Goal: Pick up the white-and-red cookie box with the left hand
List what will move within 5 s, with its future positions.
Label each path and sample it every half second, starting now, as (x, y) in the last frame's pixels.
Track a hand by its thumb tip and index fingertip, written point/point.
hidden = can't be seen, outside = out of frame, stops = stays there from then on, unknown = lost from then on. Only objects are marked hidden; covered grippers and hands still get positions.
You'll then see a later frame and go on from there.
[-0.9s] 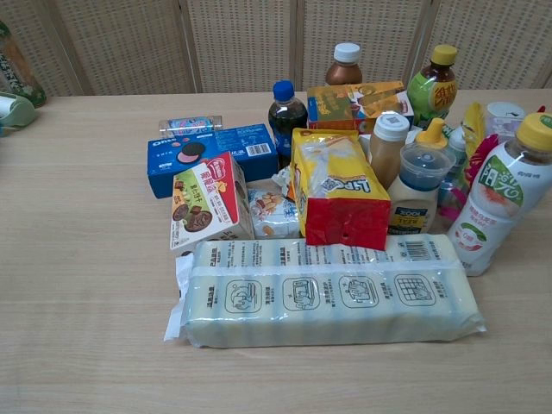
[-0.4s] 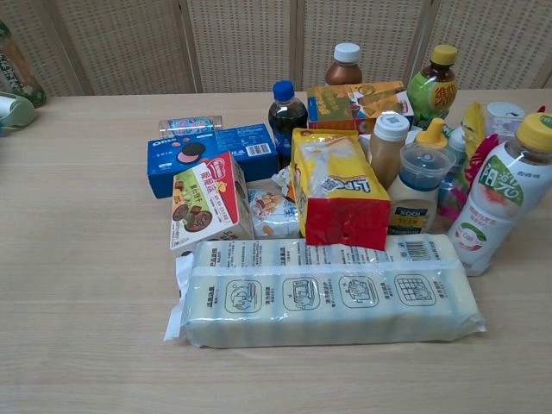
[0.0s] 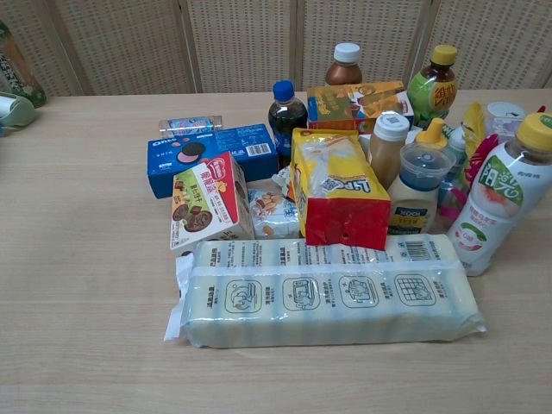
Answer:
white-and-red cookie box: (210, 205) (210, 205) (210, 206) (210, 207) (181, 215) (167, 219) (167, 219) (167, 219) (170, 219) (191, 211) (184, 207)
blue Oreo box: (212, 160) (212, 160) (212, 160) (212, 160) (212, 156) (211, 154) (211, 154) (211, 154) (211, 154) (210, 150) (209, 148)
five-fingered robot hand: outside (27, 165)/(68, 100) (145, 191)/(193, 122) (204, 208)/(243, 153) (169, 218)/(207, 166) (118, 219)/(162, 163) (97, 222)/(147, 160) (105, 240)/(158, 166) (130, 248)/(181, 172) (174, 243)/(217, 168) (187, 239)/(228, 171)

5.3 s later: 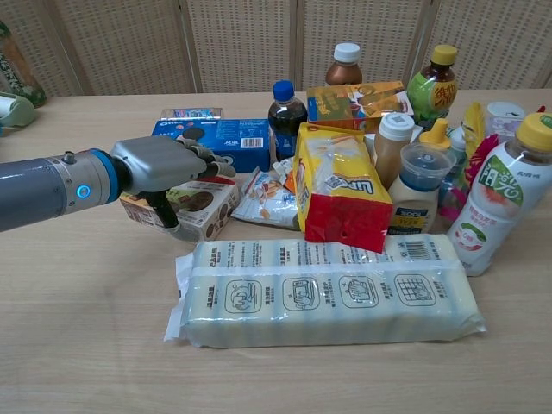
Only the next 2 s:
white-and-red cookie box: (180, 204) (179, 206) (174, 181) (152, 100) (126, 32)
five-fingered robot hand: (194, 237)/(234, 173) (181, 241)/(229, 176) (185, 211)/(217, 145) (171, 111)/(193, 62) (151, 12)/(171, 0)

